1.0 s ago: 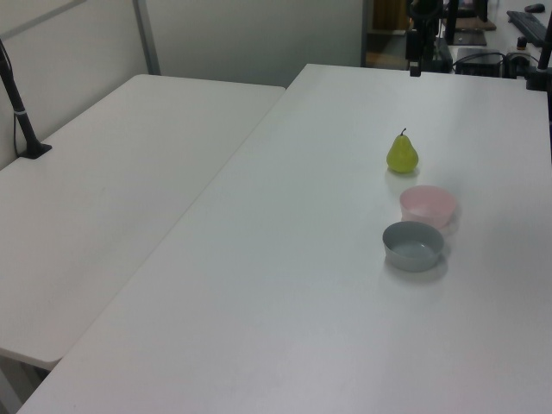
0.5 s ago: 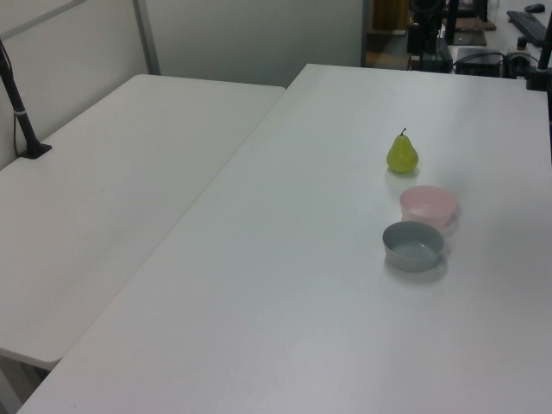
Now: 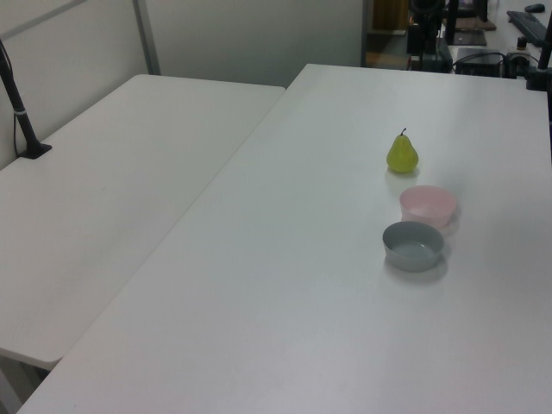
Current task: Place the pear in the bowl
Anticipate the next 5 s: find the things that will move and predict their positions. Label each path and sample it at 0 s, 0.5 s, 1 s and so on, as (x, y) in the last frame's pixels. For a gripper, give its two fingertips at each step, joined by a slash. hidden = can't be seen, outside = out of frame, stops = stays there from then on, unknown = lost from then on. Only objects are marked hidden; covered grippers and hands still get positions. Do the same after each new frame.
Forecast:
green pear: (402, 154) (402, 154) (402, 154) (402, 154) (404, 151) (403, 131) (419, 80) (410, 106) (423, 146) (417, 185) (420, 200)
gripper: (430, 55)/(417, 71) (426, 61)/(417, 77) (412, 100)/(406, 117) (404, 131)/(401, 150) (407, 148)/(406, 166) (405, 128)/(404, 145) (423, 79)/(421, 94) (411, 101)/(414, 119) (423, 140)/(429, 159) (419, 183)/(426, 203) (413, 189)/(422, 214)

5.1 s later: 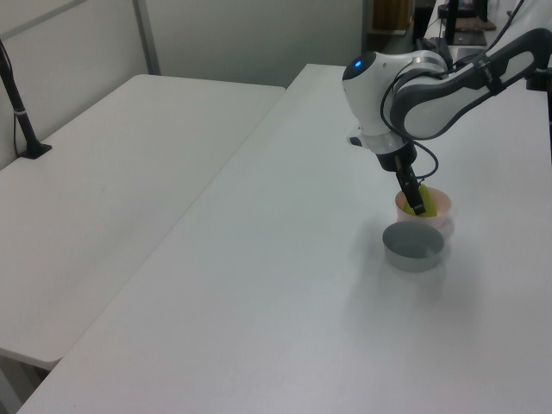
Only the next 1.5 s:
gripper: (412, 188)/(421, 213) (418, 130)/(422, 153) (428, 87)/(422, 106) (435, 76)/(426, 95)

